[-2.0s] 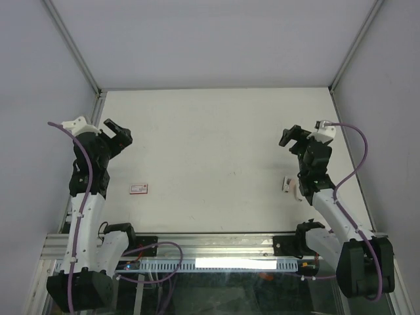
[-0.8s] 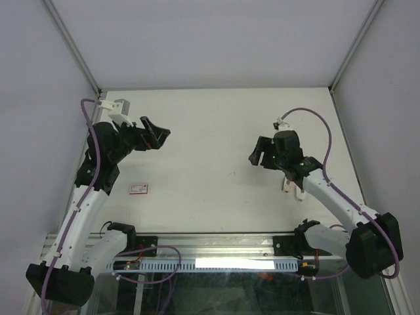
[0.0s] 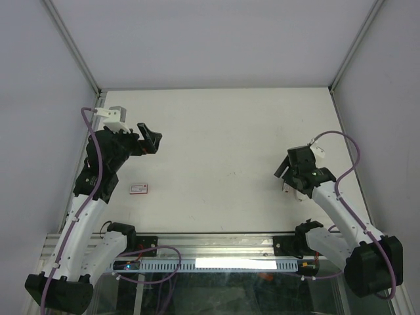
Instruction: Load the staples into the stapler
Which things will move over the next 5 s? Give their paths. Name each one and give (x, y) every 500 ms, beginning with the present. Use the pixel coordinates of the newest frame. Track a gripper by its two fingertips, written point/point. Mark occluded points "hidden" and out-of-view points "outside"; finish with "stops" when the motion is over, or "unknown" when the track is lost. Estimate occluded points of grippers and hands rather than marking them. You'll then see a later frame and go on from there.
pink mini stapler: (288, 184) (288, 184) (287, 184) (273, 175) (248, 168) (232, 171) (224, 176) (221, 174) (220, 172) (220, 172) (217, 180)
robot's left gripper: (139, 134)/(161, 134) (139, 135)/(161, 134) (141, 135)/(162, 135) (141, 136)/(163, 135) (175, 151)/(190, 151) (204, 162)/(216, 162) (209, 170)/(219, 168) (209, 171)/(218, 170) (211, 172)/(217, 171) (213, 172)/(217, 171) (212, 177)/(214, 179)
robot's right gripper: (280, 174)/(296, 184) (281, 182)/(295, 191) (281, 184)/(291, 190) (278, 184)/(284, 187) (244, 170)/(250, 168) (218, 181)/(222, 177) (214, 183)/(218, 178) (216, 178)/(221, 173) (215, 177)/(220, 173) (215, 181)/(226, 170) (217, 177)/(225, 164)

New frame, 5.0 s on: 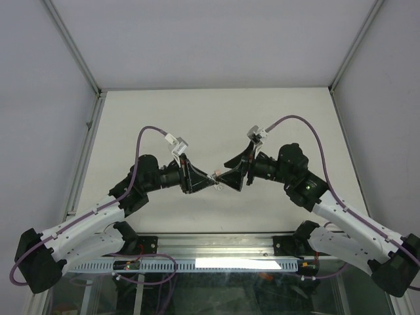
pink mini stapler: (217, 180) (217, 188) (217, 188) (218, 187) (220, 184) (224, 176) (227, 168) (217, 164) (207, 159) (199, 156) (199, 157)
robot's left gripper: (212, 178)/(214, 181) (213, 184)/(215, 188) (213, 184)/(214, 188) (211, 183)/(212, 188) (210, 182)/(211, 186) (205, 182)/(207, 185) (188, 166)/(202, 176) (145, 135)/(166, 134) (133, 141)/(155, 138) stops
robot's right gripper: (216, 178)/(224, 165) (213, 182)/(214, 176) (215, 183)/(215, 180) (220, 181)/(220, 178) (226, 177)/(226, 173) (235, 170)/(236, 167) (237, 162)/(239, 159) (221, 159)/(224, 157) (210, 154)/(212, 151) (201, 151)/(203, 148) (201, 152)/(203, 149)

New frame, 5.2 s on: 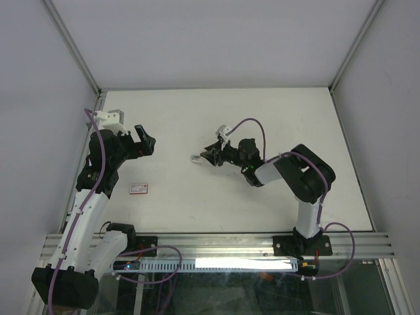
white mini stapler: (300, 192) (300, 192) (300, 192) (300, 192) (300, 192) (300, 192) (297, 191) (293, 188) (293, 187) (284, 184) (242, 171)
robot's left gripper: (132, 142)/(154, 139) (132, 142)/(154, 139) (133, 143)/(155, 140) (135, 144)/(157, 140) (137, 143)/(158, 140) (138, 143)/(159, 140) (138, 143)/(159, 140) (138, 143)/(159, 140) (138, 143)/(159, 140) (139, 144)/(160, 141) (187, 152)/(198, 159)
robot's right gripper: (201, 153)/(204, 148) (200, 154)/(208, 144) (228, 130)/(240, 124) (272, 138)/(290, 142) (292, 164)/(310, 177) (297, 178)/(312, 194) (284, 185)/(298, 197) (285, 184)/(299, 195) (289, 185)/(299, 192) (284, 183)/(289, 186) (237, 165)/(239, 165)

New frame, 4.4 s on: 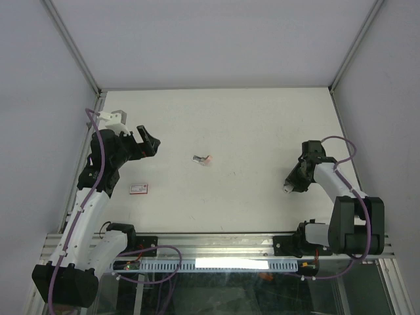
white mini stapler: (290, 186) (248, 173) (223, 178) (218, 184) (217, 184) (214, 181) (212, 178) (211, 178) (213, 173) stops
robot's left gripper: (138, 144)/(159, 141) (177, 149)/(191, 154) (213, 170)/(219, 178) (217, 172)/(218, 175) (216, 174)/(218, 176) (212, 173)/(214, 174) (207, 171)/(210, 169) (208, 171)/(210, 170) (202, 170)/(213, 166) (200, 167)/(208, 174) (207, 172)/(211, 179)
robot's right gripper: (287, 185)/(291, 188) (242, 164)/(245, 164) (217, 184)/(217, 182) (216, 186)/(215, 184) (215, 186)/(214, 184) (215, 183)/(215, 176) (211, 186)/(219, 174) (208, 181)/(214, 173) (209, 176)/(212, 173) (213, 176)/(214, 173) (213, 181)/(213, 178)

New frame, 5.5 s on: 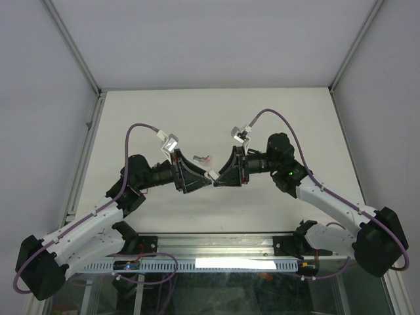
white mini stapler: (214, 178) (215, 180) (215, 180) (215, 181) (216, 182) (216, 182) (217, 179) (219, 174) (224, 168) (224, 168) (213, 172)
robot's left gripper: (209, 173)/(212, 180) (210, 174)/(212, 178) (211, 175)/(212, 180) (211, 178)/(211, 181) (211, 177)/(211, 180) (211, 177)/(211, 180) (209, 175)/(210, 177) (208, 173)/(209, 176) (205, 173)/(208, 178) (193, 155)/(206, 161) (147, 134)/(167, 131)
robot's right gripper: (213, 183)/(213, 180) (213, 184)/(213, 181) (213, 184)/(213, 181) (213, 184)/(213, 175) (212, 180)/(212, 172) (211, 177)/(212, 169) (212, 172)/(212, 170) (222, 164)/(222, 161) (231, 157)/(232, 155) (236, 153)/(238, 151) (212, 166)/(214, 163)

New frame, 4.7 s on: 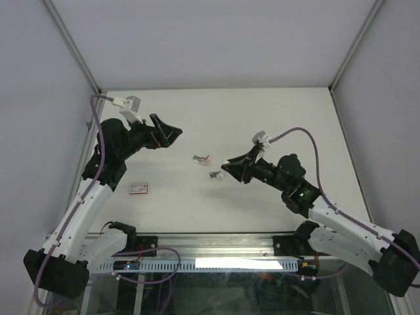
white mini stapler: (220, 172) (208, 171) (202, 170) (203, 173) (205, 175) (211, 180) stops
red and white staple box: (138, 189) (138, 189) (138, 189) (138, 189) (138, 189) (138, 189) (138, 189) (138, 189) (138, 189) (139, 188) (146, 181)
robot's left gripper: (165, 130)/(182, 130) (139, 135)/(161, 133) (139, 137)/(161, 135) (139, 137)/(161, 135) (138, 137)/(161, 135) (138, 137)/(161, 135) (141, 143)/(163, 139) (141, 178)/(155, 162) (134, 198)/(142, 177) (131, 194)/(143, 175) (147, 169)/(165, 157)
robot's right gripper: (223, 164)/(225, 161) (208, 166)/(210, 163) (201, 163)/(203, 161) (201, 165)/(203, 163) (203, 168)/(205, 166) (202, 171)/(211, 163) (211, 164)/(223, 154) (233, 157)/(248, 149) (241, 153)/(256, 148) stops

